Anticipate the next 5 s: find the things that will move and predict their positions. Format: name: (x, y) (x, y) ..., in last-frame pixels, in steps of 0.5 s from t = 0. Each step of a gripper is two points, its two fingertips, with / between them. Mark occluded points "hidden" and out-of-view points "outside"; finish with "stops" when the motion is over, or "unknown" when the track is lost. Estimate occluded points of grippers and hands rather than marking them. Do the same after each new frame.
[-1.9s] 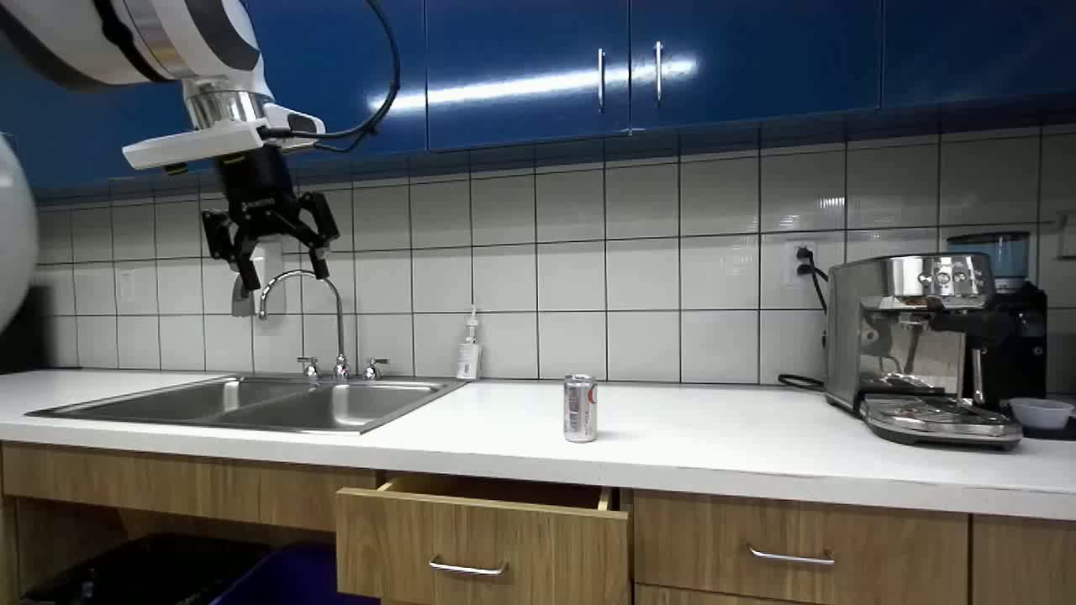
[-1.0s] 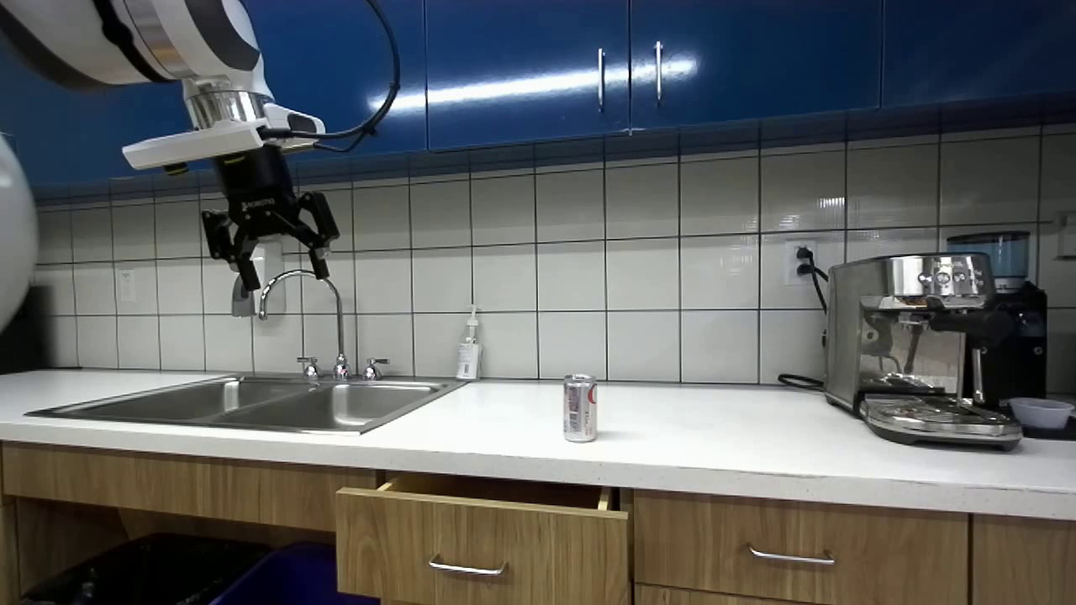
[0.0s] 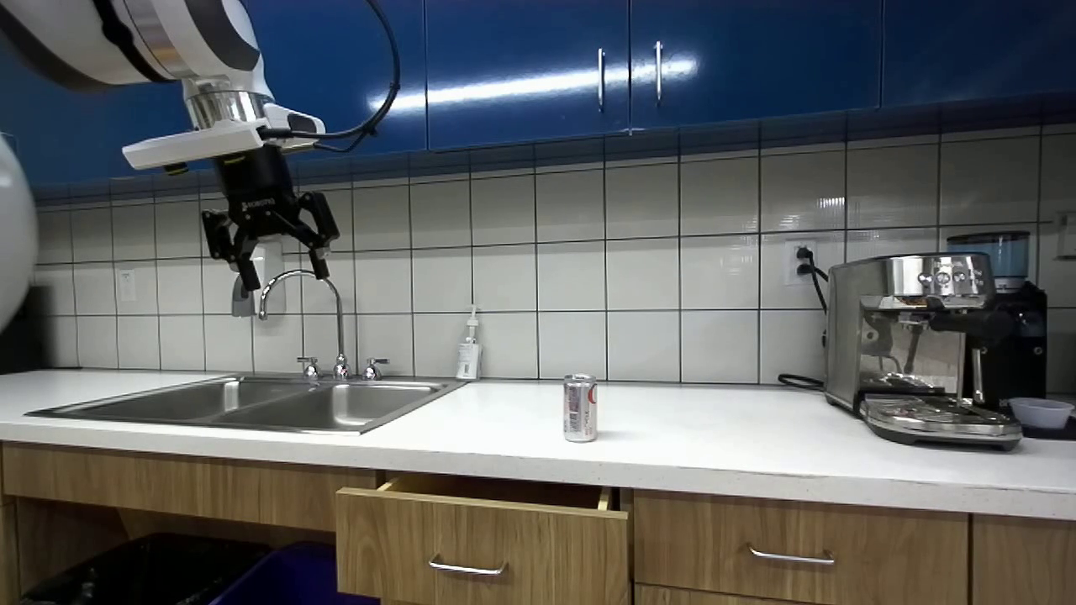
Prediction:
gripper: (324, 277)/(258, 289) (325, 279)/(260, 290) (346, 292)/(288, 301) (383, 310)/(334, 315) (417, 336)/(378, 334) (429, 372)/(404, 360) (454, 400)/(436, 379) (476, 425)/(464, 401) (496, 440)/(487, 414) (498, 471)/(493, 442) (498, 491)/(493, 462)

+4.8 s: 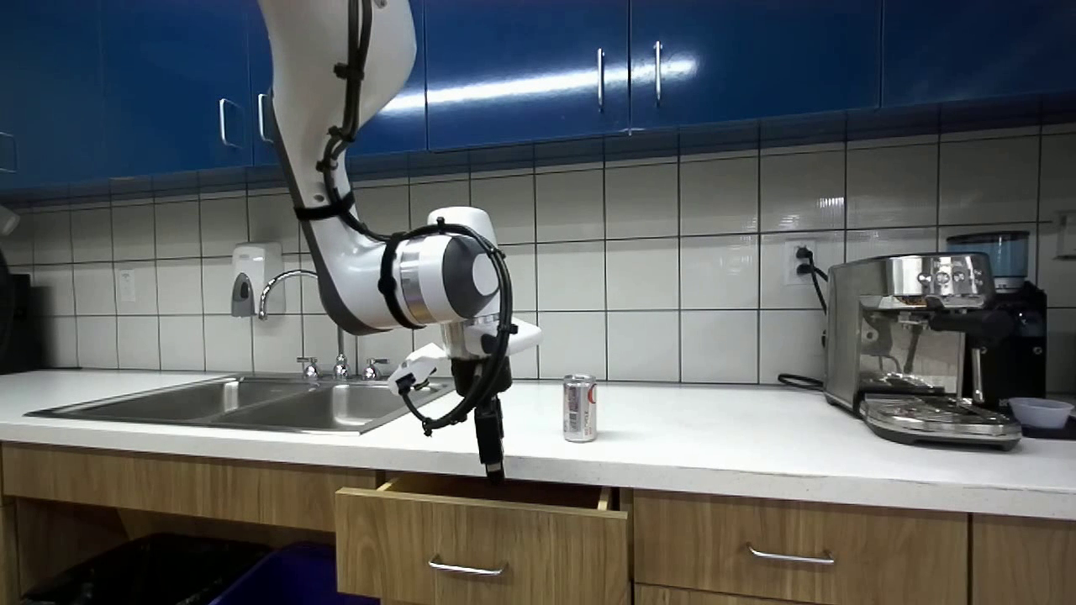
gripper: (499, 485)/(494, 456) (497, 490)/(492, 461) (497, 493)/(492, 464) (488, 507)/(490, 474) (485, 529)/(494, 492) (485, 536)/(496, 499) (480, 549)/(493, 511) (475, 552)/(488, 514) (473, 554)/(487, 516) (467, 563)/(483, 523) (460, 574)/(477, 533)

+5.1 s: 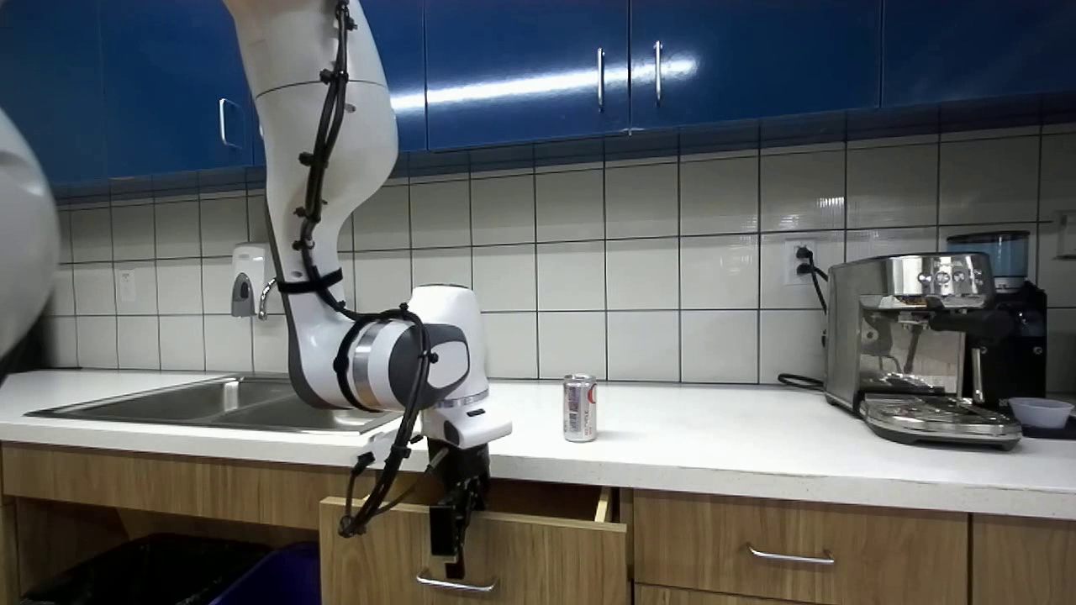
gripper: (459, 576)/(476, 534) (447, 591)/(466, 547) (438, 602)/(460, 556) outside/(452, 566) outside/(450, 569) outside/(460, 556) (442, 584)/(463, 536) (438, 554)/(456, 511) (450, 522)/(465, 485) (472, 471)/(484, 443) (484, 444)/(493, 419)

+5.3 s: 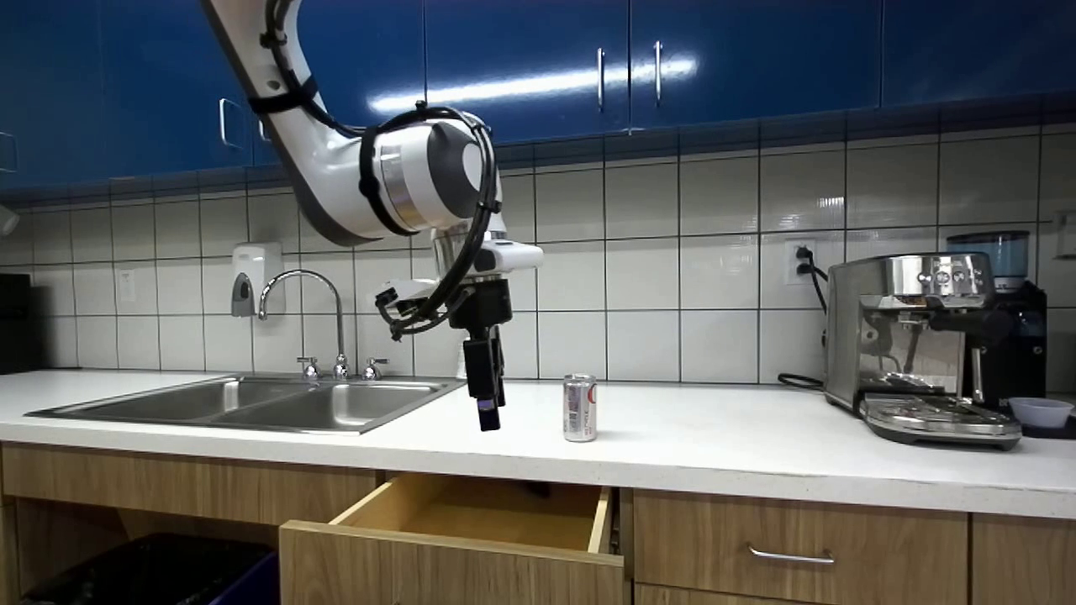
gripper: (495, 430)/(496, 409) (498, 426)/(497, 406) (499, 426)/(498, 406) (532, 398)/(527, 379) (566, 365)/(557, 348) (591, 352)/(572, 338) (615, 339)/(589, 328) (629, 340)/(601, 330) (631, 340)/(603, 330) (630, 333)/(597, 324) (625, 336)/(589, 329)

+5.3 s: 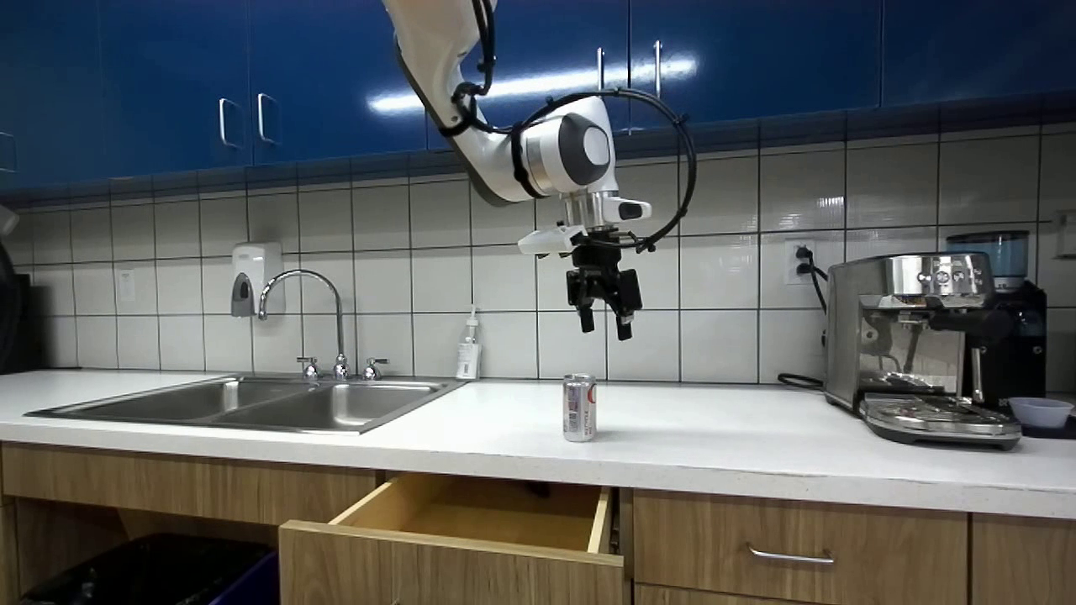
silver soda can: (580, 408) (580, 408) (580, 408) (580, 408) (580, 408) (580, 408) (583, 409) (585, 410) (581, 409) (569, 409) (553, 408)
gripper: (627, 340)/(590, 334) (619, 351)/(582, 344) (611, 360)/(575, 354) (608, 374)/(572, 368) (598, 384)/(562, 378) (597, 390)/(561, 384) (599, 391)/(563, 385) (593, 395)/(569, 391) (593, 395)/(568, 391) (579, 393)/(553, 390) (564, 392)/(536, 389)

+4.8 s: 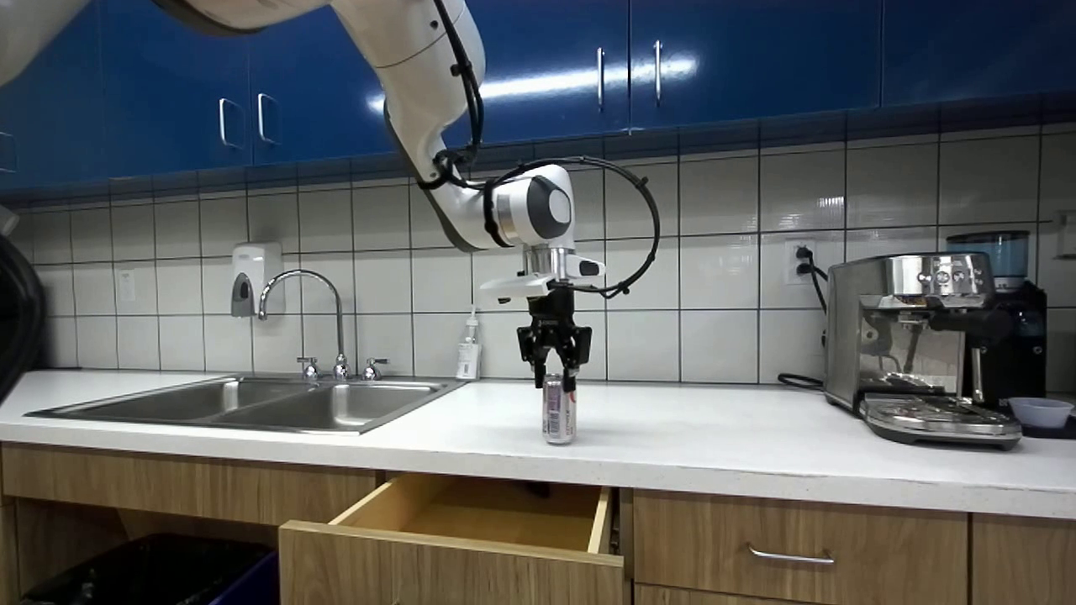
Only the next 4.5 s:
silver soda can: (560, 410) (540, 408) (518, 410) (499, 416) (488, 429) (484, 445) (481, 462) (484, 477) (486, 492) (488, 506)
gripper: (571, 393)/(543, 390) (551, 391)/(523, 388) (532, 391)/(501, 388) (513, 398)/(480, 396) (501, 410)/(467, 408) (497, 425)/(462, 423) (497, 441)/(461, 440) (499, 457)/(464, 455) (501, 474)/(467, 472) (502, 489)/(467, 486)

